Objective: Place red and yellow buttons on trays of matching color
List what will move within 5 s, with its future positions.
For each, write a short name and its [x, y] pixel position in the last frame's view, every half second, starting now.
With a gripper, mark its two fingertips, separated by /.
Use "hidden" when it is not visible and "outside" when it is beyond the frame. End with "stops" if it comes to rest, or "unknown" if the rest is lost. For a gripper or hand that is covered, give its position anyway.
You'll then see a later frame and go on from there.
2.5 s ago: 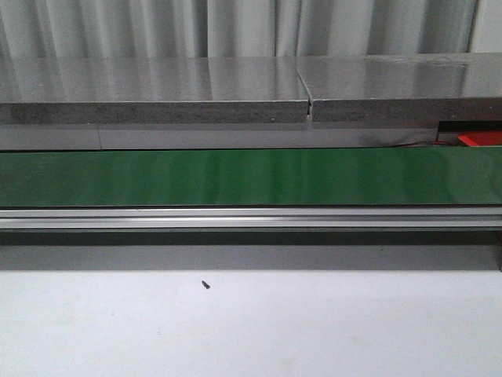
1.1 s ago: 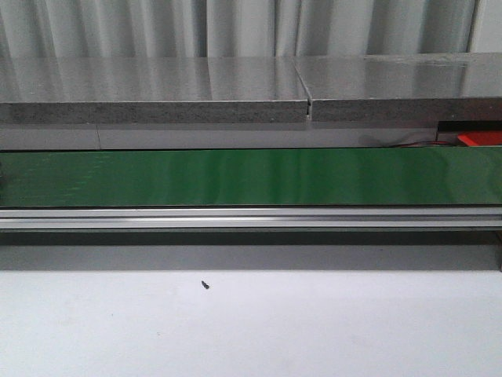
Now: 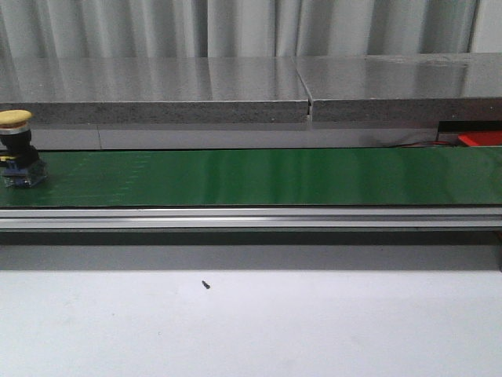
yellow push button: [20, 149] [40, 149] [62, 148] [83, 148] [106, 148] [129, 148] [153, 148] [176, 148] [200, 148] [223, 147] [246, 147]
red push button: hidden hidden hidden hidden hidden hidden hidden hidden hidden [6, 152] [18, 150]

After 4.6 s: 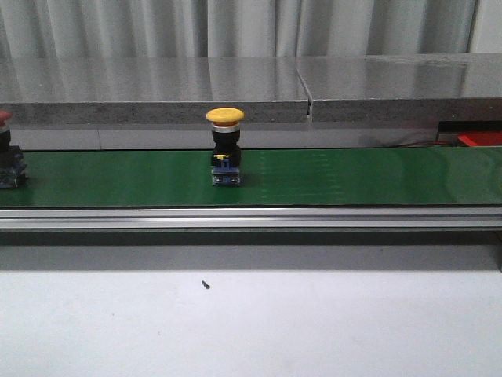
yellow push button: [226, 147] [249, 147] [274, 146] [298, 146] [359, 119] [421, 90] [461, 71] hidden hidden hidden hidden
red push button: [8, 152] [22, 150] [44, 150] [67, 149] [89, 149] [112, 149] [136, 149] [160, 149] [185, 149] [210, 148] [234, 148]
robot's right gripper: outside outside [326, 21]/[362, 27] [299, 72]/[340, 81] [305, 133]/[332, 136] [330, 88]/[354, 92] outside outside outside outside outside

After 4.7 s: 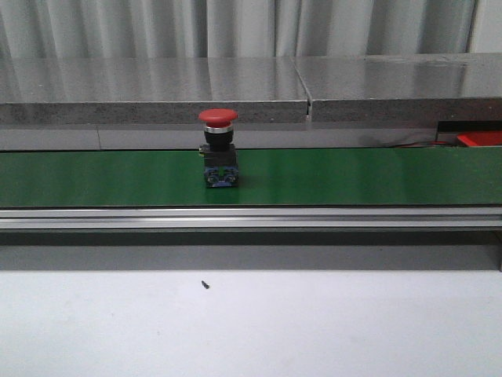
red push button: [219, 148] [242, 148] [263, 148] [284, 148] [307, 147] [331, 145] [351, 122] hidden hidden hidden hidden
robot's right gripper: outside outside outside [474, 43]/outside [346, 67]/[392, 78] [317, 122]/[357, 125] [326, 127]/[350, 129] [441, 46]/[466, 49] outside outside outside

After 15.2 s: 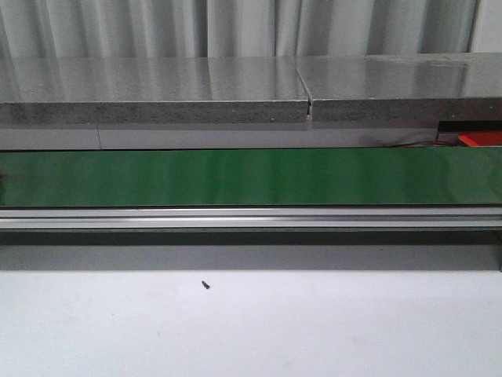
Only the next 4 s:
red push button: hidden hidden [19, 148] [38, 148] [57, 147] [78, 147] [102, 147] [126, 147] [149, 147]

